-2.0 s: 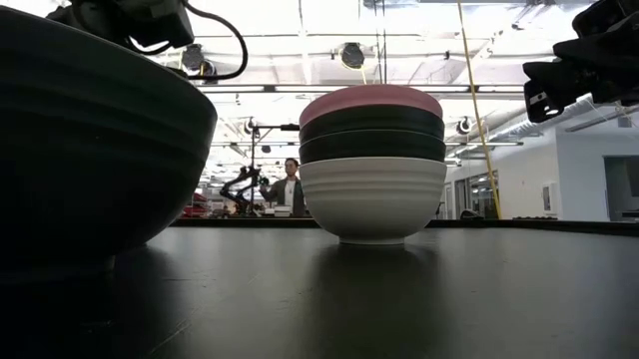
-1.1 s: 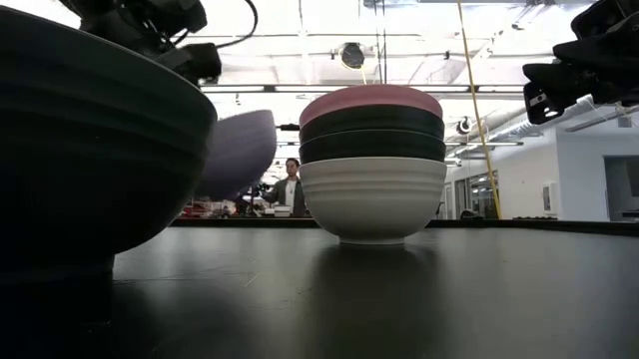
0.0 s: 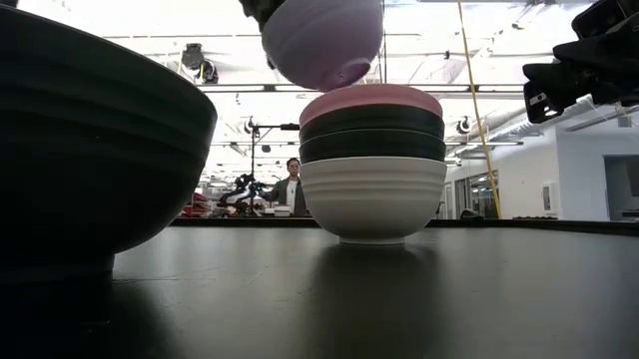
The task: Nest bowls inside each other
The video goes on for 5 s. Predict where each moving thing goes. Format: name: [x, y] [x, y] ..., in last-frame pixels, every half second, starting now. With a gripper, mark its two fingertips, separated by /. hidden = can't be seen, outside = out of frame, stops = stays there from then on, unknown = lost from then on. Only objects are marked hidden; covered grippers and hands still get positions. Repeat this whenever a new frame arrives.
lavender bowl: [323, 32] [347, 32] [347, 48] [354, 65] [355, 108] [356, 113] [355, 113] [353, 113] [348, 111] [347, 106] [348, 104]
white bowl: [372, 199] [372, 199] [372, 199] [371, 199] [361, 199] [359, 198] [358, 198] [356, 198] [351, 195] stops
dark green bowl: [372, 177] [372, 177] [372, 177] [371, 176] [361, 174] [358, 173] [357, 173] [355, 173] [351, 170] stops
dark green bowl: [371, 154] [371, 154] [371, 154] [370, 153] [360, 151] [357, 149] [356, 149] [354, 149] [350, 146] stops
pink bowl: [371, 135] [371, 135] [371, 135] [369, 134] [359, 132] [356, 129] [355, 129] [353, 129] [349, 127] [347, 122] [348, 121]
left gripper: [302, 34]/[294, 42] [327, 32]/[319, 40] [331, 45]/[324, 52] [338, 62]/[331, 69] [343, 103]/[336, 110] [347, 113]/[340, 119] [345, 113]/[338, 119] [342, 114]/[337, 120] [337, 114]/[334, 122] [333, 93]/[332, 107] [332, 68]/[332, 88]

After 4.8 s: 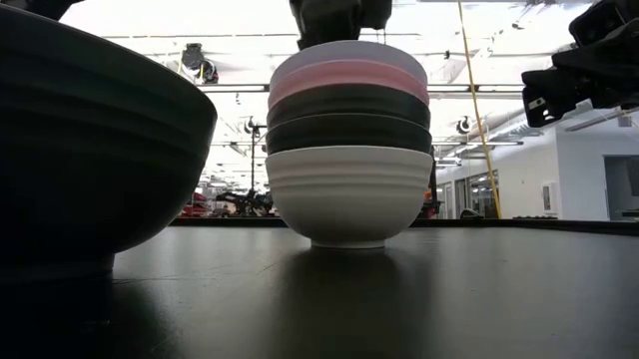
left gripper: [332, 68]/[332, 88] outside outside outside outside [55, 115]/[45, 125] [53, 113]/[43, 123] [52, 112]/[42, 122] [54, 114]/[44, 124] [66, 111]/[56, 122] [95, 101]/[82, 115]
right gripper: [521, 75]/[530, 126] [532, 61]/[531, 118] [542, 47]/[532, 110] [537, 49]/[532, 110] [533, 51]/[531, 110] [528, 53]/[530, 111] [526, 55]/[530, 111] [524, 58]/[530, 112] [519, 57]/[528, 109] stops

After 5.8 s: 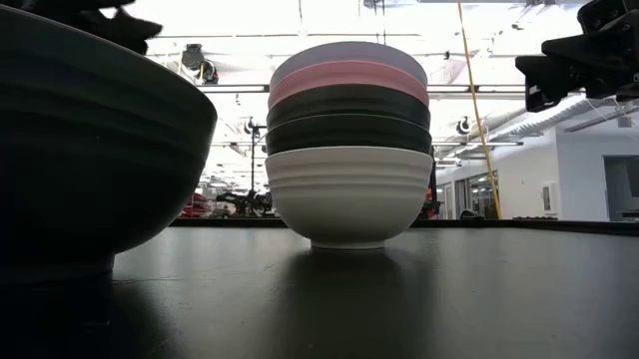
dark green bowl: [75, 145] [75, 145] [75, 145] [75, 145] [63, 141] [51, 137] [54, 116] [115, 30] [216, 5] [271, 5] [314, 11]
left gripper: [140, 85]/[125, 105] [105, 85]/[95, 115] [85, 105]/[80, 135] [72, 105]/[68, 130] [71, 107]/[66, 126] [70, 110]/[65, 123] [76, 96]/[70, 104] [105, 15]/[98, 24] outside outside [319, 12]/[313, 20]

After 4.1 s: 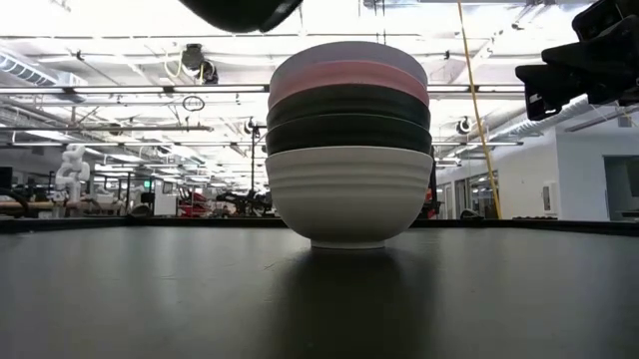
lavender bowl: [348, 104] [348, 104] [348, 104] [348, 104] [341, 102] [331, 100] [351, 94] [345, 82] [346, 81] [348, 80] [335, 82]
dark green bowl: [236, 0] [279, 6] [323, 13] [336, 37] [331, 58] [330, 82] [349, 75] [342, 62] [343, 61] [345, 61] [333, 64]
white bowl: [348, 196] [348, 196] [348, 196] [348, 196] [343, 196] [333, 195] [353, 194] [347, 191] [349, 191] [351, 191] [338, 192]
dark green bowl: [348, 168] [348, 168] [348, 168] [348, 168] [343, 167] [333, 165] [353, 162] [347, 156] [349, 156] [351, 156] [338, 157]
dark green bowl: [348, 142] [348, 142] [348, 142] [348, 142] [342, 141] [332, 139] [353, 134] [347, 125] [349, 124] [351, 124] [338, 125]
pink bowl: [348, 121] [348, 121] [348, 121] [348, 121] [342, 120] [332, 118] [352, 112] [346, 102] [348, 101] [350, 101] [337, 103]
left gripper: outside outside [319, 12]/[313, 20] [324, 33]/[318, 42] [321, 54]/[315, 62] [324, 79]/[318, 87] [341, 73]/[335, 81] [335, 62]/[329, 70] [335, 62]/[329, 70] [336, 62]/[330, 70] [328, 65]/[323, 73]
right gripper: [515, 70]/[529, 119] [515, 70]/[529, 119] [515, 71]/[529, 120] [515, 73]/[529, 120] [513, 80]/[529, 124] stops

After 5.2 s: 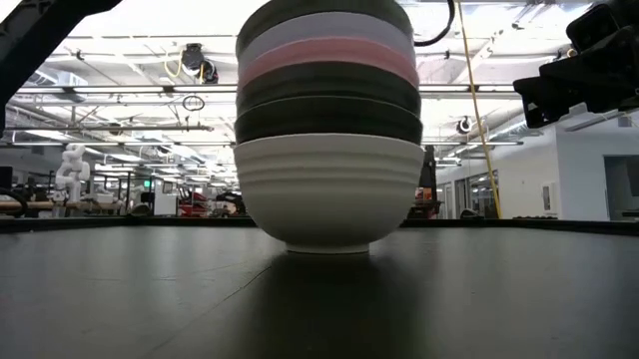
lavender bowl: [326, 84] [326, 86] [329, 91] [332, 97] [336, 103] stops
dark green bowl: [324, 65] [326, 65] [328, 65] [330, 65] [336, 83] [332, 98] [332, 97] [332, 97] [331, 84] stops
dark green bowl: [329, 158] [327, 159] [330, 164] [333, 169] [335, 174] [332, 168] stops
dark green bowl: [329, 127] [327, 129] [330, 135] [333, 141] [336, 147] [332, 143] stops
pink bowl: [327, 105] [327, 107] [330, 113] [332, 119] stops
left gripper: [323, 66]/[316, 74] [323, 66]/[318, 74] [324, 62]/[319, 73] [326, 58]/[321, 72] [327, 62]/[326, 82] [321, 72]/[321, 94] [314, 57]/[316, 76] [310, 48]/[313, 66] [314, 60]/[315, 77] [310, 47]/[315, 59] [283, 44]/[290, 52]
right gripper: [513, 83]/[528, 126] [513, 83]/[528, 126] [513, 83]/[528, 126] [513, 83]/[528, 126] [513, 83]/[528, 126] [513, 83]/[528, 126] [513, 83]/[528, 126] [513, 83]/[528, 127] [513, 83]/[528, 127] [513, 75]/[529, 123] [506, 69]/[523, 115]

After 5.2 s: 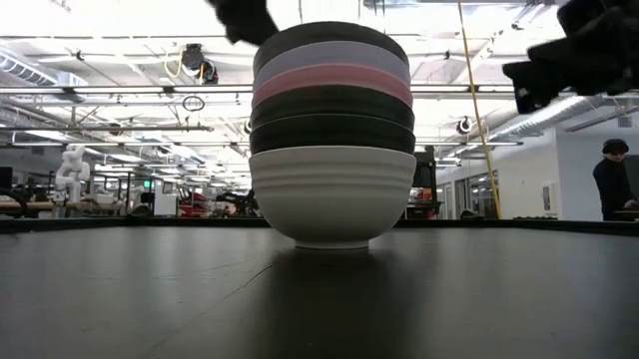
left gripper: [268, 50]/[274, 57] [266, 82]/[266, 88] [249, 104]/[247, 110] [229, 122]/[225, 130] stops
right gripper: [502, 68]/[519, 112] [450, 60]/[479, 98] [401, 47]/[439, 84] [361, 15]/[401, 60] [327, 19]/[384, 62] [332, 6]/[380, 51] [332, 16]/[384, 68] [309, 8]/[360, 56] [296, 1]/[340, 48] [284, 5]/[328, 54] [262, 14]/[313, 63]

